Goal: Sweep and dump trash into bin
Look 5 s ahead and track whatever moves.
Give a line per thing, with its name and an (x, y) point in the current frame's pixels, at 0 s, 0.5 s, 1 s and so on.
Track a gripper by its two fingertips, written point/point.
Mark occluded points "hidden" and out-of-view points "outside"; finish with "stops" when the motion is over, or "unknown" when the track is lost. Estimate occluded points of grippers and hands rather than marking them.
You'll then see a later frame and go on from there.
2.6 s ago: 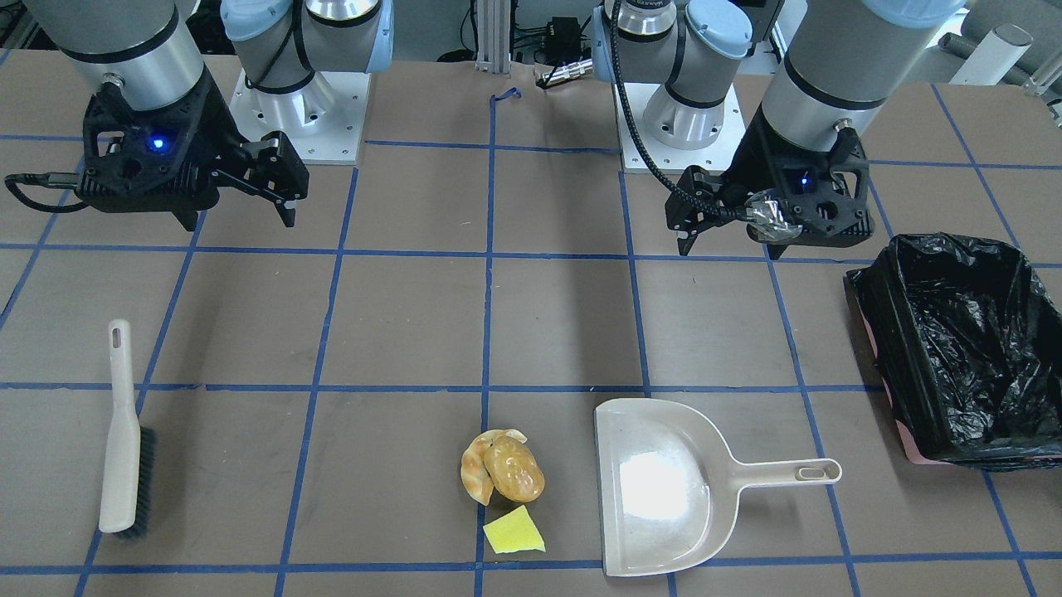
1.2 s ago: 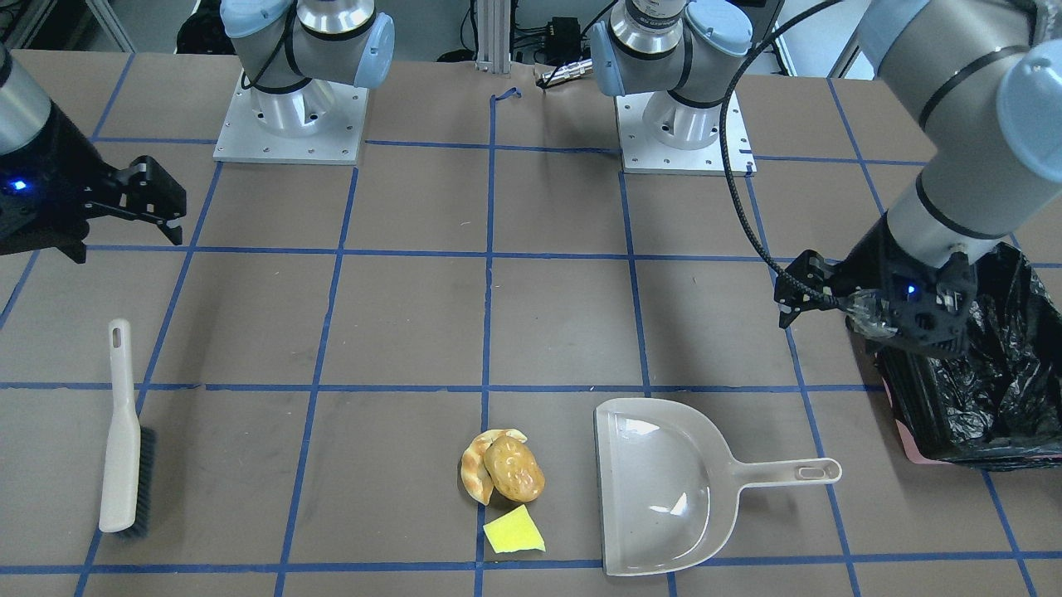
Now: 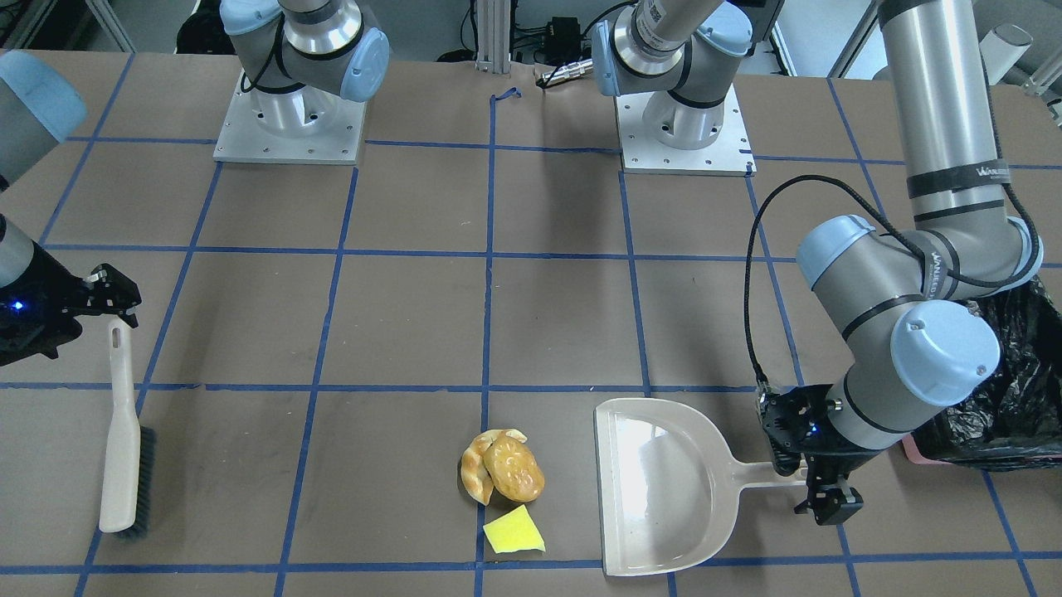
white hand brush: (124, 434) (124, 434) (124, 434) (124, 434) (124, 434) (146, 443) (181, 457) (249, 461) (340, 456) (386, 454) (432, 452)
robot's left gripper: (799, 512)/(776, 445) (788, 510)/(772, 446) (790, 509)/(773, 448) (783, 494)/(776, 466) (784, 494)/(778, 470) (782, 493)/(776, 470) (779, 491)/(774, 468) stops
robot's right gripper: (133, 324)/(59, 352) (145, 345)/(75, 375) (156, 344)/(89, 373) (152, 347)/(99, 370) (151, 350)/(108, 369) (138, 358)/(119, 367) (143, 366)/(123, 373) (269, 376)/(249, 379) (373, 361)/(354, 361) (438, 356)/(420, 356) (463, 355)/(444, 355)

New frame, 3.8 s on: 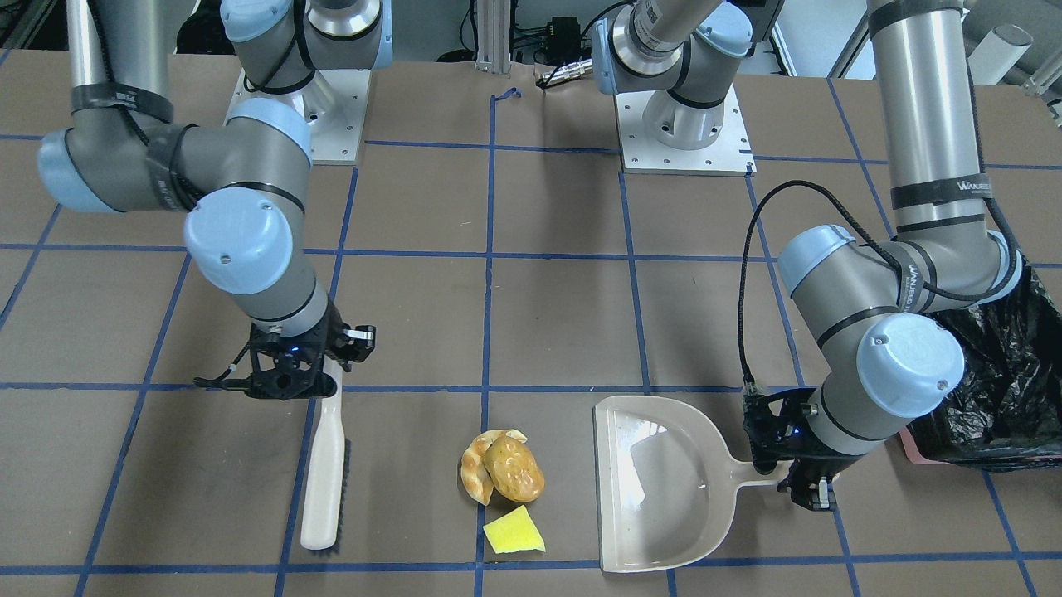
white hand brush: (325, 456) (371, 454) (417, 453) (462, 451) (520, 442) (577, 433) (615, 427) (590, 433) (516, 431) (337, 414) (179, 402)
white dustpan: (694, 483) (692, 482) (691, 481) (690, 481) (690, 481) (690, 481) (690, 482) (690, 484) (720, 472) (810, 432) (896, 390)
curved croissant: (484, 461) (488, 462) (492, 462) (496, 463) (551, 463) (607, 463) (648, 463) (644, 465) (672, 452) (763, 409) (851, 368)
brown potato-like lump: (514, 469) (518, 469) (522, 469) (526, 469) (580, 471) (634, 473) (676, 475) (679, 476) (712, 465) (808, 426) (899, 390)
yellow sponge piece: (514, 531) (514, 531) (514, 531) (514, 531) (563, 529) (612, 528) (649, 528) (648, 531) (680, 519) (779, 478) (872, 438)
robot's left gripper: (780, 490)/(775, 466) (780, 489)/(775, 466) (776, 490)/(771, 467) (774, 490)/(769, 467) (773, 490)/(768, 467) (772, 491)/(767, 467) (772, 491)/(768, 467) (771, 491)/(766, 468) (781, 487)/(775, 463) (870, 443)/(861, 419) (1024, 387)/(1011, 362)
robot's right gripper: (347, 365)/(327, 366) (423, 358)/(404, 357) (458, 356)/(440, 355) (481, 360)/(464, 359) (535, 366)/(517, 364) (599, 355)/(582, 353) (646, 335)/(628, 333) (630, 340)/(612, 338) (557, 346)/(537, 343) (377, 327)/(354, 324) (203, 312)/(180, 311)

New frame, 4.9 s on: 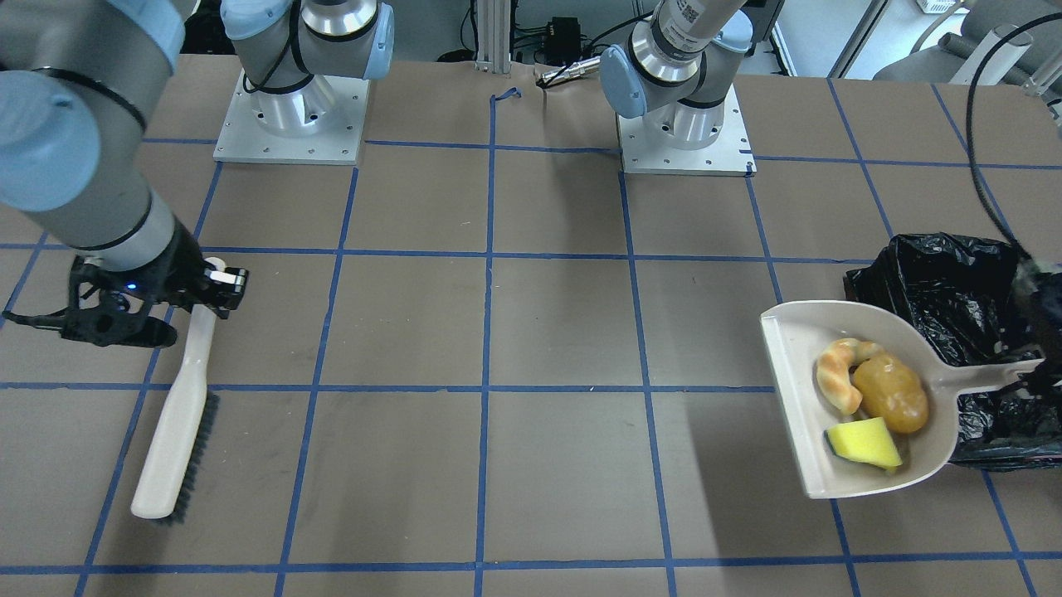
white hand brush: (183, 400) (153, 419) (123, 438) (104, 451) (115, 444) (123, 438) (125, 432) stops
white dustpan: (888, 396) (950, 352) (1013, 307) (1055, 284) (1041, 323) (989, 365) (862, 412) (736, 460) (703, 468) (684, 469) (684, 469)
curved croissant: (841, 371) (910, 344) (979, 317) (1017, 302) (964, 323) (929, 336) (928, 336) (928, 335) hidden hidden hidden
brown potato-like lump: (891, 393) (952, 369) (1013, 346) (1044, 336) (987, 366) (949, 386) hidden hidden hidden hidden hidden
yellow sponge piece: (865, 443) (921, 411) (977, 379) (1013, 359) (993, 377) (979, 388) hidden hidden hidden (981, 388) (981, 388)
robot's left gripper: (1000, 396)/(988, 372) outside outside outside outside outside (1032, 423)/(1017, 396) (847, 459)/(838, 433) (787, 484)/(781, 460) (767, 482)/(763, 458) (768, 488)/(761, 450)
robot's right gripper: (224, 312)/(202, 310) (144, 334)/(123, 333) (137, 368)/(117, 367) (143, 374)/(123, 373) (158, 365)/(139, 364) (159, 363)/(140, 363) (164, 365)/(123, 363) (131, 333)/(55, 329) (138, 268)/(48, 266) (207, 245)/(114, 251) (265, 229)/(175, 241)

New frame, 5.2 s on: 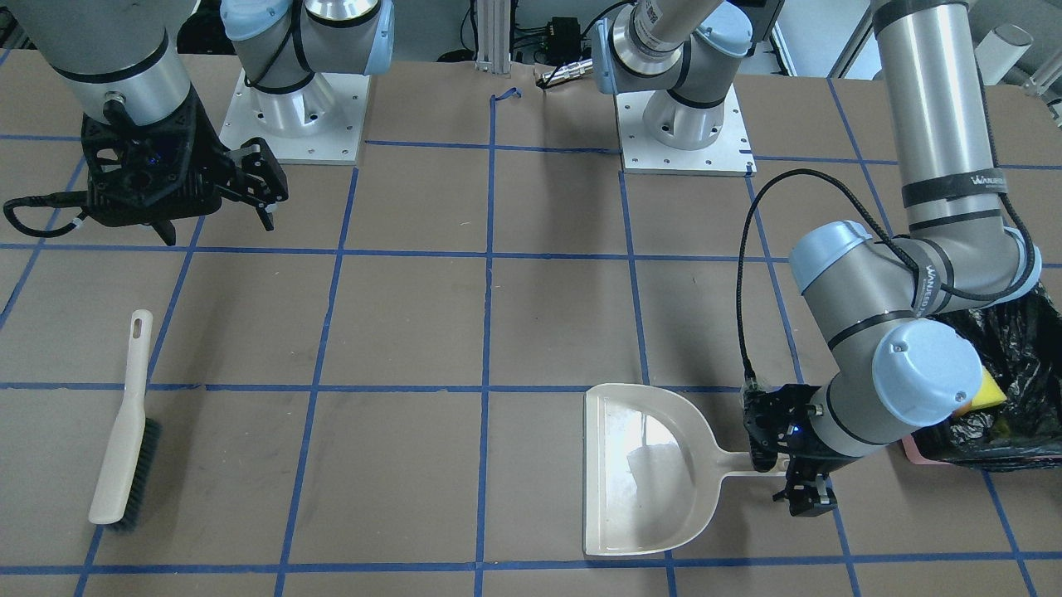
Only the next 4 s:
robot's left gripper: (774, 494)/(764, 442) (796, 463)/(776, 393) (819, 357)/(780, 289) (821, 280)/(768, 222) (833, 249)/(755, 226) (800, 238)/(724, 235) (767, 233)/(689, 231) (771, 227)/(692, 227) (787, 233)/(707, 236)
robot's right gripper: (270, 227)/(181, 240) (301, 221)/(216, 240) (282, 223)/(194, 237) (277, 223)/(189, 235) (273, 216)/(185, 227) (272, 210)/(183, 220) stops

